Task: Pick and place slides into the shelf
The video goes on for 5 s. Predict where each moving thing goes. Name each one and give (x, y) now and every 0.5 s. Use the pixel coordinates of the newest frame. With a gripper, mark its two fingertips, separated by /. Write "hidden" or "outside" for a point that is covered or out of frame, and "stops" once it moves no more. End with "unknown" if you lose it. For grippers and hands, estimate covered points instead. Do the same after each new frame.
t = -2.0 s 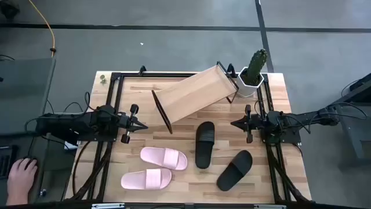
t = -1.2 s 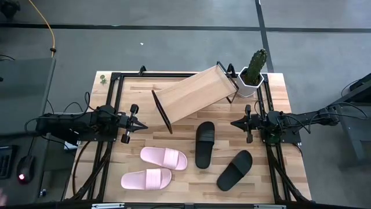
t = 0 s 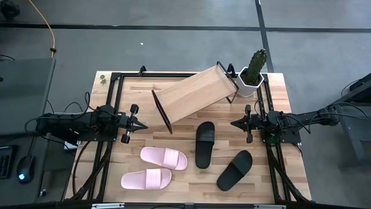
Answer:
robot's left gripper: (148, 128)/(148, 129) (148, 128)/(148, 128) (148, 128)/(148, 128) (148, 128)/(148, 128) (148, 128)/(148, 128) (148, 128)/(148, 128) (148, 128)/(148, 128) (148, 128)/(148, 128) (148, 127)/(148, 127) (149, 126)/(149, 126) (149, 117)/(149, 117)

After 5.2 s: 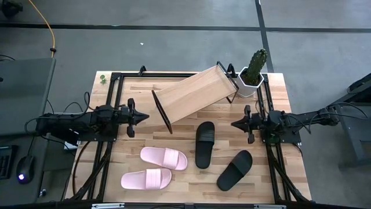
robot's left gripper: (149, 117)/(149, 117) (146, 113)/(146, 113) (135, 102)/(135, 102) (141, 95)/(141, 95) (151, 95)/(151, 95) (147, 92)/(147, 92) (146, 84)/(146, 84) (151, 82)/(151, 82) (152, 80)/(152, 80) (154, 82)/(154, 82) (154, 83)/(154, 83)
robot's right gripper: (230, 124)/(230, 124) (236, 117)/(236, 117) (247, 121)/(247, 121) (260, 97)/(260, 97) (260, 93)/(260, 93) (244, 91)/(244, 91) (242, 84)/(242, 84) (242, 82)/(242, 82) (244, 80)/(244, 80) (225, 98)/(225, 98) (225, 130)/(225, 130)

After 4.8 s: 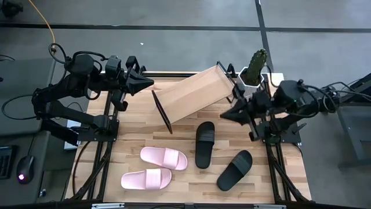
robot's left gripper: (154, 83)/(154, 83) (154, 83)/(154, 83) (154, 83)/(154, 83) (155, 84)/(155, 84) (155, 85)/(155, 85) (156, 87)/(156, 87) (156, 88)/(156, 88) (156, 89)/(156, 89) (156, 89)/(156, 89) (159, 91)/(159, 91) (160, 91)/(160, 91)
robot's right gripper: (221, 118)/(221, 118) (229, 142)/(229, 142) (232, 151)/(232, 151) (225, 165)/(225, 165) (218, 173)/(218, 173) (214, 180)/(214, 180) (221, 181)/(221, 181) (228, 179)/(228, 179) (231, 180)/(231, 180) (236, 168)/(236, 168) (230, 175)/(230, 175)

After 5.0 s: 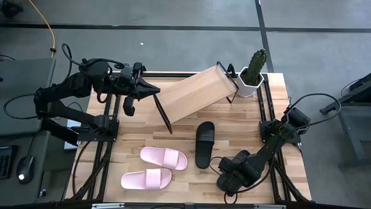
black slide sandal: (235, 171) (235, 171) (235, 171) (235, 171) (235, 170) (236, 169) (236, 168) (236, 165) (234, 161) (232, 154) (231, 145)
robot's right gripper: (230, 175)/(230, 175) (235, 174)/(235, 174) (233, 173)/(236, 167) (238, 173)/(241, 166) (240, 169)/(244, 163) (242, 168)/(245, 163) (243, 165)/(243, 165) (243, 158)/(243, 158) (238, 151)/(238, 151) (235, 143)/(235, 143) (235, 133)/(235, 133)

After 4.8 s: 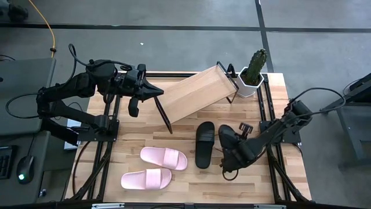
black slide sandal: (231, 149) (231, 139) (227, 127) (224, 114) (223, 99) (223, 88) (222, 83) (220, 77) (219, 74) stops
robot's right gripper: (235, 137)/(235, 137) (235, 127)/(235, 127) (232, 118)/(232, 118) (227, 103)/(227, 103) (228, 89)/(228, 89) (226, 79)/(226, 79) (224, 72)/(224, 72) (221, 67)/(221, 67) (223, 61)/(223, 61) (221, 64)/(221, 64) (222, 64)/(222, 64)

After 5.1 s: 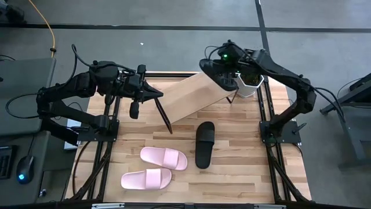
black slide sandal: (219, 75) (216, 79) (219, 81) (228, 80) (241, 82) (235, 92) (234, 99) (231, 102) (228, 100) (226, 94) (223, 88)
robot's right gripper: (219, 65)/(219, 65) (216, 69)/(216, 69) (219, 70)/(219, 70) (231, 69)/(231, 69) (246, 73)/(246, 73) (240, 84)/(240, 84) (238, 91)/(238, 91) (233, 94)/(233, 94) (231, 92)/(231, 92) (226, 85)/(226, 85) (224, 79)/(224, 79)

